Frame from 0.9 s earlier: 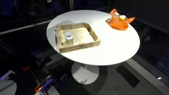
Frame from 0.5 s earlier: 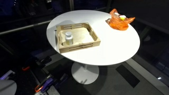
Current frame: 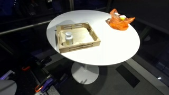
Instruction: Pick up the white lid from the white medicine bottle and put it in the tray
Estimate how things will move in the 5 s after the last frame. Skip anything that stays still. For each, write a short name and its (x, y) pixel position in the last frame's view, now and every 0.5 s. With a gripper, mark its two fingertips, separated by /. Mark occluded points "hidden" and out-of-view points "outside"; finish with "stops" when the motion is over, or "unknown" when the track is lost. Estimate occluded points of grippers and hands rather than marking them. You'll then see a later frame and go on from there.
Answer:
black robot gripper: (49, 8)/(40, 3) (54, 10)/(45, 4) (60, 16)/(51, 9) (65, 22)/(56, 16) (67, 26)/(58, 19) (68, 28)/(59, 22) (69, 33)/(61, 26) (71, 36)/(63, 29) (71, 37)/(63, 31) (70, 37)/(65, 32) (70, 36)/(66, 32)

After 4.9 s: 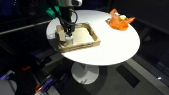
white bottle lid: (68, 34) (69, 34) (69, 34) (70, 32) (72, 31) (73, 31) (74, 31) (73, 29) (72, 29) (72, 29) (72, 31)
black robot gripper: (70, 36)/(66, 32) (70, 36)/(67, 32) (71, 35)/(67, 32) (72, 34)/(68, 31) (73, 32)/(70, 30) (75, 32)/(72, 29) (76, 32)/(72, 30) (75, 31)/(71, 28) (74, 30)/(71, 28) (74, 30)/(70, 28) (76, 29)/(71, 26)

